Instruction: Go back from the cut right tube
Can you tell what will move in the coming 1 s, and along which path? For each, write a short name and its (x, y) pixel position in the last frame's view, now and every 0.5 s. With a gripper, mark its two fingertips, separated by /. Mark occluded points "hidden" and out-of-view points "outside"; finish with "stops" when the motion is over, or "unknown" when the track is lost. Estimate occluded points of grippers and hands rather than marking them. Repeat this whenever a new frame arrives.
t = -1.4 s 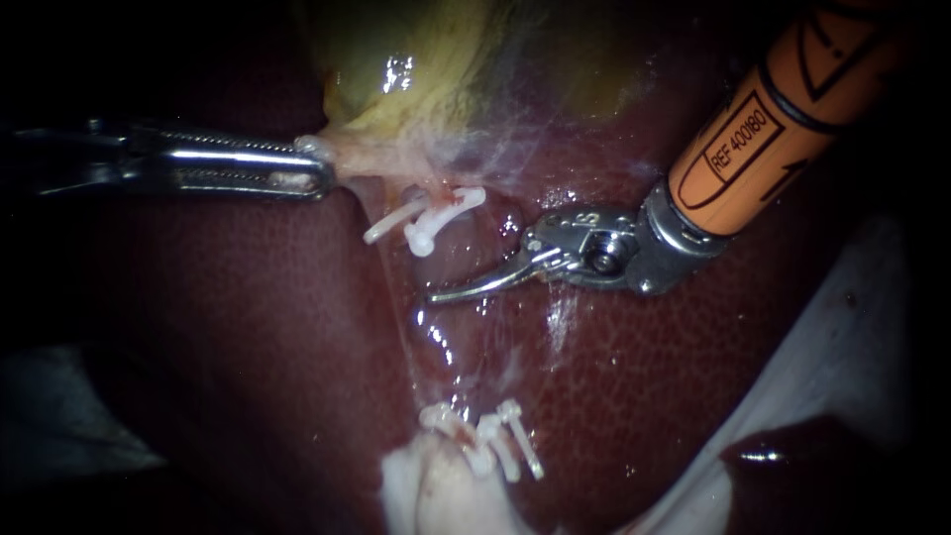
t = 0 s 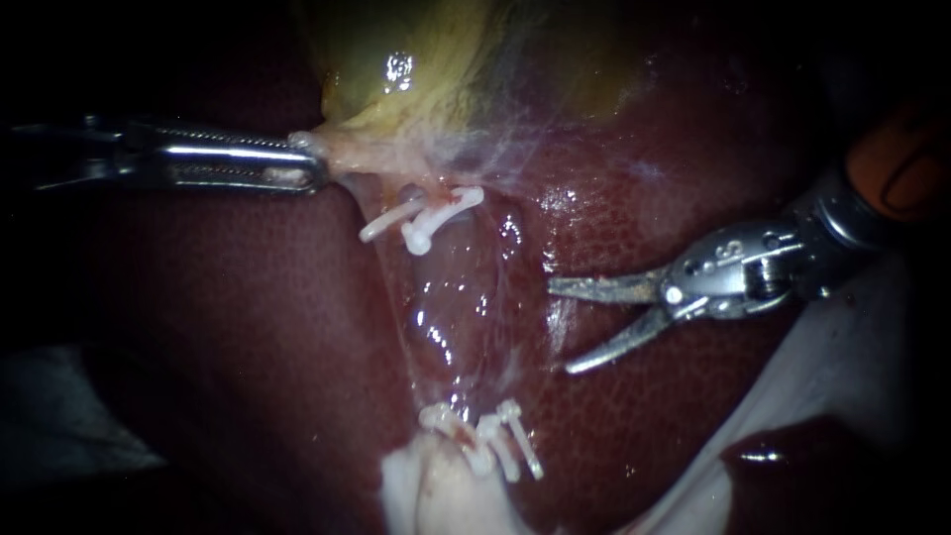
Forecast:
left gripper: (318, 156)/(321, 183) (334, 162)/(336, 189) (360, 176)/(360, 202)
right gripper: (548, 287)/(566, 369) (576, 273)/(586, 359) (590, 268)/(595, 356)

